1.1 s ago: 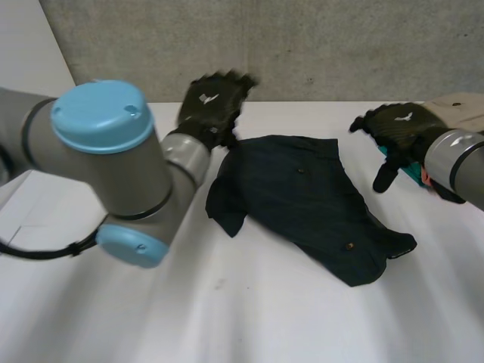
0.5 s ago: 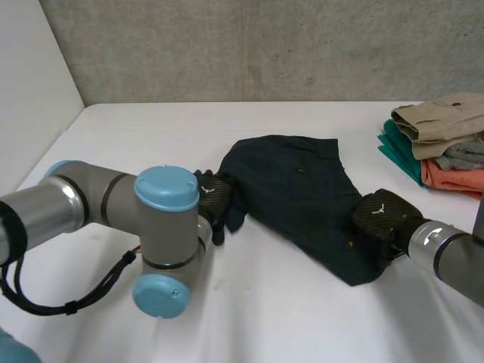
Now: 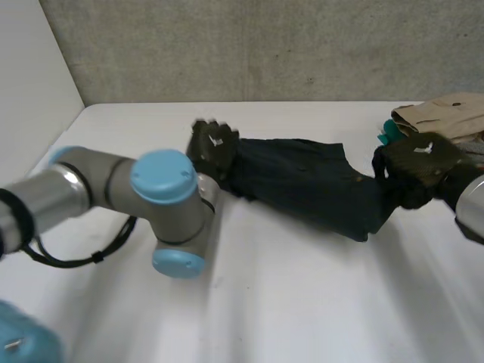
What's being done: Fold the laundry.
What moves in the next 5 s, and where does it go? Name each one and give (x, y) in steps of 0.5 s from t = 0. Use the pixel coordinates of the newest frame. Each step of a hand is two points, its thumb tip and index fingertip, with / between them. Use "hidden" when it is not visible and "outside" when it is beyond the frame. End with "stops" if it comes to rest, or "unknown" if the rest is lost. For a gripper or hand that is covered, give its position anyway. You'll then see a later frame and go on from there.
dark buttoned garment: (304, 183) (250, 178) (250, 191) (241, 182) (236, 109) (274, 156) (318, 213) (316, 216) (292, 202) (254, 177) (247, 176)
left robot hand: (231, 172)/(236, 144) (188, 104)/(189, 68) (184, 172)/(192, 123) (212, 248)/(226, 213) outside (169, 98)/(169, 64) (217, 182)/(226, 140) (260, 224)/(269, 183) (235, 181)/(239, 133) (182, 126)/(184, 59) (210, 219)/(218, 178)
right robot hand: (389, 195)/(379, 178) (347, 188)/(334, 162) (341, 197)/(332, 169) (336, 200)/(324, 174) outside (330, 91)/(320, 61) (331, 101)/(320, 72) (339, 124)/(329, 96) (343, 144)/(331, 105) (339, 160)/(324, 102) (335, 182)/(317, 149)

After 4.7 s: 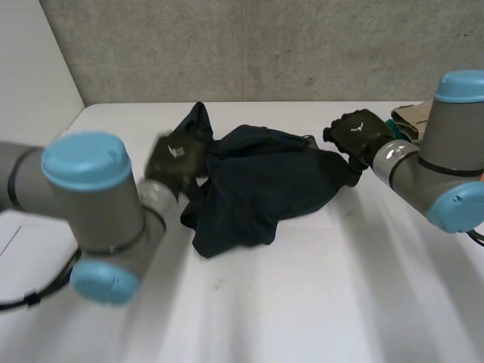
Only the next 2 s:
dark buttoned garment: (254, 177) (242, 175) (271, 138) (249, 63) (236, 19)
left robot hand: (200, 200)/(208, 147) (217, 232)/(225, 200) (144, 97)/(157, 82) (126, 53)/(135, 36) (116, 26)/(121, 9)
right robot hand: (351, 183)/(326, 138) (324, 181)/(311, 156) (389, 102)/(374, 89) (364, 50)/(356, 35) (349, 19)/(346, 2)

